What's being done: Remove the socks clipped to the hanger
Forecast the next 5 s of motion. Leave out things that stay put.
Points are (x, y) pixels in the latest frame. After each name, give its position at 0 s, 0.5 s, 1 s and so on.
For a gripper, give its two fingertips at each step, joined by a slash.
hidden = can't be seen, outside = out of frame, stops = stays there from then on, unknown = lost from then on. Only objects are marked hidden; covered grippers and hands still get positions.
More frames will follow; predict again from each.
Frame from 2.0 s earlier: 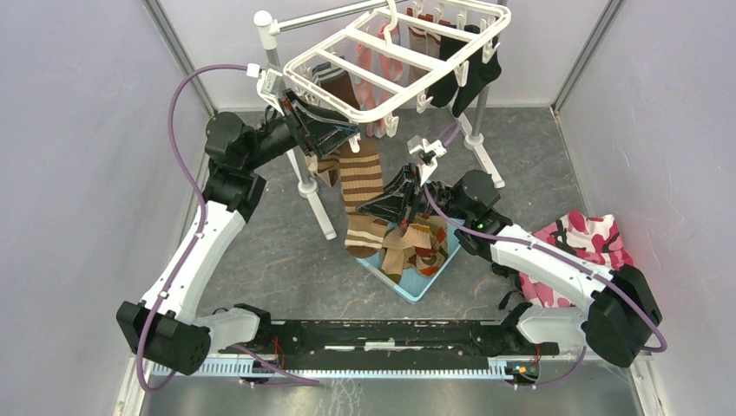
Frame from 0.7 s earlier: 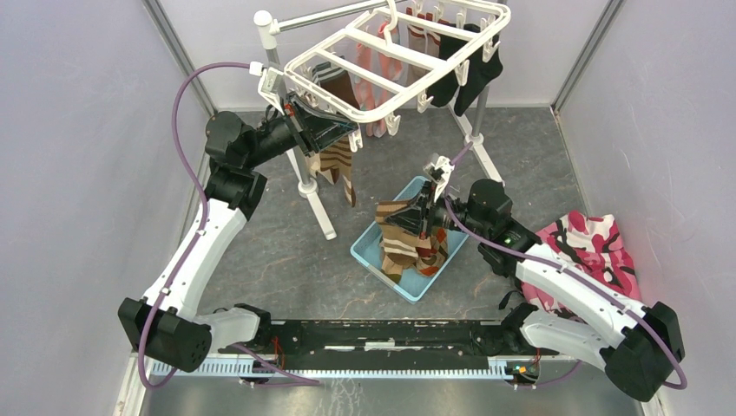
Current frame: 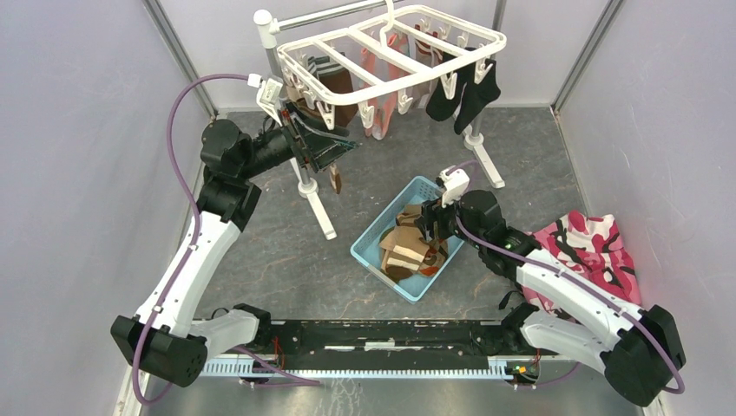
brown thin-striped sock: (337, 122) (344, 118) (349, 114) (349, 117) (361, 145) (377, 170) (372, 175) (372, 178) (374, 180) (396, 171) (430, 155)
brown and cream sock: (321, 117) (324, 115) (326, 112) (330, 121) (342, 143) (349, 162) (335, 148) (331, 146) (332, 149) (335, 147) (345, 150)
brown and cream sock: (307, 110) (310, 108) (313, 107) (318, 115) (314, 128) (313, 141) (310, 139) (311, 142) (314, 147) (315, 147) (320, 151)
left gripper: (355, 145)/(347, 133) (358, 151)/(351, 136) (358, 157)/(350, 139) (351, 174)/(342, 152) (345, 190)/(332, 164) (345, 192)/(330, 168) (347, 185)/(329, 162) (356, 166)/(337, 147) (362, 154)/(344, 139) (355, 156)/(338, 135) (342, 151)/(322, 123)
right gripper: (425, 239)/(422, 221) (378, 210)/(371, 195) (342, 169)/(338, 157) (334, 143)/(336, 136) (346, 153)/(349, 148) (363, 177)/(367, 173) (358, 191)/(362, 186) (358, 198)/(361, 193) (361, 201)/(364, 196) (384, 181)/(388, 176) (421, 149)/(425, 145)

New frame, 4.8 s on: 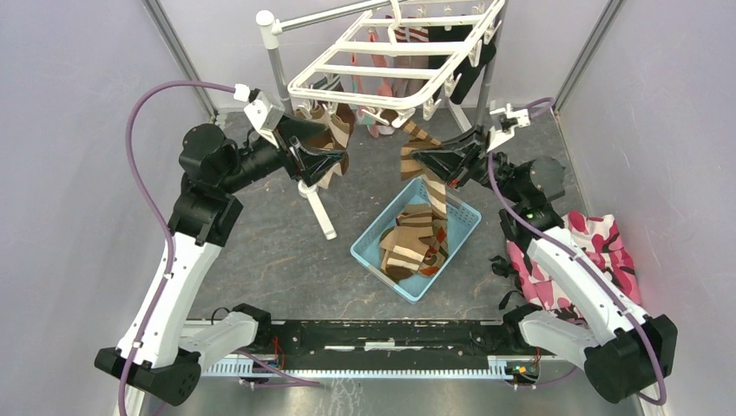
brown thin-striped sock: (422, 159) (443, 151) (462, 136) (434, 162) (404, 175) (391, 177) (389, 178) (387, 182) (385, 187) stops
brown and cream sock: (338, 141) (356, 163) (370, 155) (367, 155) (348, 145) (346, 145) (349, 150) stops
brown and cream sock: (316, 144) (325, 163) (338, 163) (340, 167) (331, 143) (326, 142) (328, 144) (324, 145) stops
left gripper: (345, 155)/(328, 128) (338, 145)/(313, 115) (342, 148)/(317, 119) (355, 169)/(338, 142) (370, 183)/(358, 157) (375, 199)/(367, 177) (377, 198)/(371, 188) (379, 204)/(375, 197) (382, 212)/(379, 207) stops
right gripper: (412, 155)/(415, 151) (436, 140)/(439, 136) (459, 127)/(462, 122) (424, 159)/(427, 154) (397, 188)/(401, 184) (380, 199)/(384, 194) (379, 199)/(384, 191) (376, 176)/(386, 167) (373, 146)/(388, 136) (372, 128)/(383, 122) (370, 119)/(379, 115)

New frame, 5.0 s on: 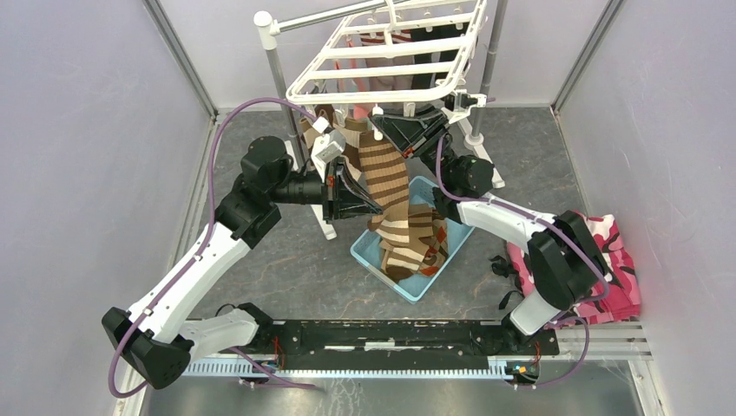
brown thin-striped sock: (389, 188) (384, 195) (402, 232) (406, 237) stops
brown and cream sock: (319, 146) (320, 147) (322, 152) (322, 153) (324, 158) (322, 161) (324, 157) (326, 157) (332, 164) stops
left gripper: (383, 213)/(381, 208) (379, 220)/(377, 216) (385, 228)/(383, 223) (410, 228)/(410, 222) (421, 232)/(424, 227) (412, 262)/(425, 257) (372, 279)/(394, 273) (329, 256)/(351, 243) (334, 210)/(365, 188) (340, 197)/(368, 175) (344, 187)/(367, 167)
right gripper: (370, 118)/(378, 115) (377, 115)/(384, 111) (377, 117)/(384, 113) (380, 117)/(387, 113) (383, 120)/(390, 115) (382, 121)/(389, 116) (381, 122)/(388, 117) (385, 126)/(392, 121) (386, 127)/(393, 122) (386, 131)/(394, 124) (383, 142)/(396, 132)

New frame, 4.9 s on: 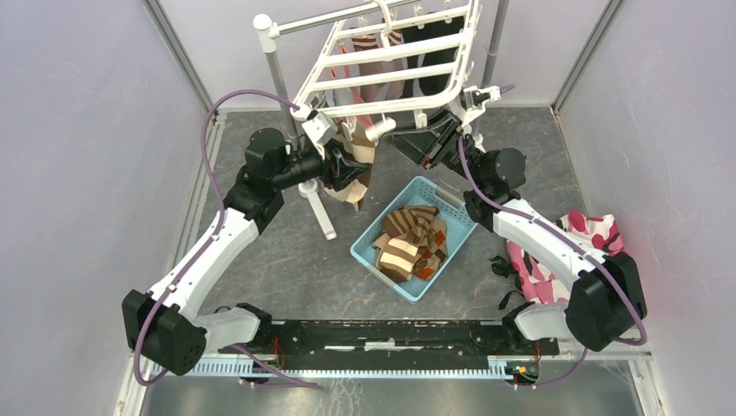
brown and cream sock: (360, 164) (358, 164) (354, 160) (353, 161) (382, 169) (415, 160) (440, 145) (459, 133) (418, 158) (384, 186) (381, 186)
brown and cream sock: (338, 162) (327, 157) (328, 155) (313, 159) (321, 149) (335, 166) (339, 166) (357, 172) (344, 172) (339, 171) (346, 170)
left gripper: (343, 188)/(368, 168) (352, 174)/(361, 165) (358, 168)/(359, 163) (358, 169)/(359, 165) (357, 179)/(338, 154) (355, 180)/(335, 153) (357, 189)/(340, 161) (362, 189)/(345, 163) (369, 185)/(353, 160) (375, 180)/(361, 157) (377, 184)/(363, 163)
right gripper: (384, 139)/(398, 129) (373, 166)/(380, 154) (352, 193)/(365, 178) (354, 187)/(358, 183) (389, 191)/(392, 186) (423, 173)/(427, 169) (454, 148)/(457, 144) (476, 130)/(480, 127) (428, 173)/(432, 169) (390, 207)/(393, 203) (383, 211)/(386, 206)

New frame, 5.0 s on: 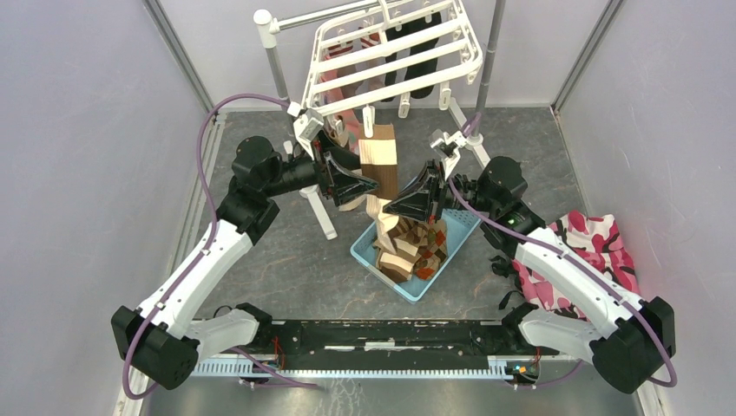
brown and cream sock: (381, 186) (380, 185) (381, 185) (383, 186) (385, 195) (387, 194) (387, 189) (385, 205) (396, 234) (406, 243) (405, 244)
left gripper: (377, 184)/(362, 162) (377, 186)/(374, 179) (377, 188)/(374, 183) (377, 191)/(375, 186) (379, 193)/(376, 188) (379, 194)/(376, 189) (379, 195)/(377, 190) (384, 207)/(381, 202) (402, 222)/(398, 214) (384, 256)/(403, 248) (342, 270)/(369, 252)
right gripper: (383, 210)/(386, 206) (377, 215)/(382, 208) (370, 189)/(382, 177) (363, 164)/(383, 145) (366, 141)/(389, 121) (383, 130)/(395, 113) (388, 123)/(395, 111) (385, 121)/(392, 114) stops

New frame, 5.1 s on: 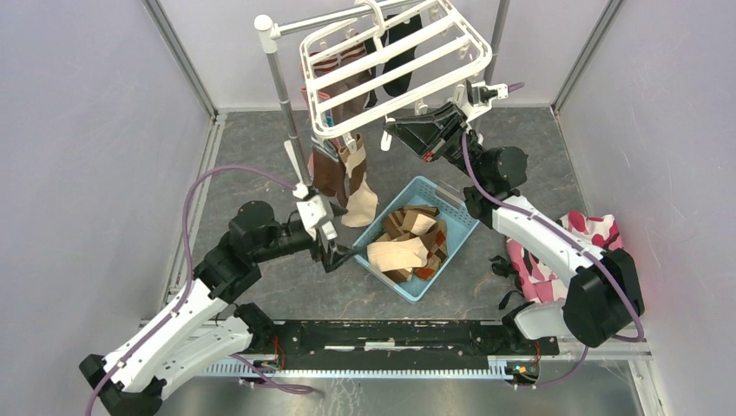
brown and cream sock: (355, 182) (354, 188) (362, 190) (369, 190) (370, 192) (372, 195) (373, 199) (375, 196) (381, 193) (373, 197) (367, 201)
left gripper: (329, 271)/(355, 249) (346, 228)/(374, 204) (357, 190)/(366, 181) (370, 190)/(372, 186) (371, 179)/(363, 169) (371, 165)/(352, 148) (369, 149)/(348, 135) (368, 142)/(353, 133) (362, 147)/(346, 130) (360, 175)/(344, 152) (358, 197)/(343, 170)
right gripper: (385, 125)/(392, 120) (386, 129)/(393, 123) (385, 139)/(397, 128) (386, 193)/(389, 175) (380, 203)/(383, 190) (373, 209)/(376, 202) (372, 215)/(375, 211) (375, 215)/(378, 211) (381, 209)/(384, 204) (374, 215)/(377, 209) (368, 219)/(371, 214)

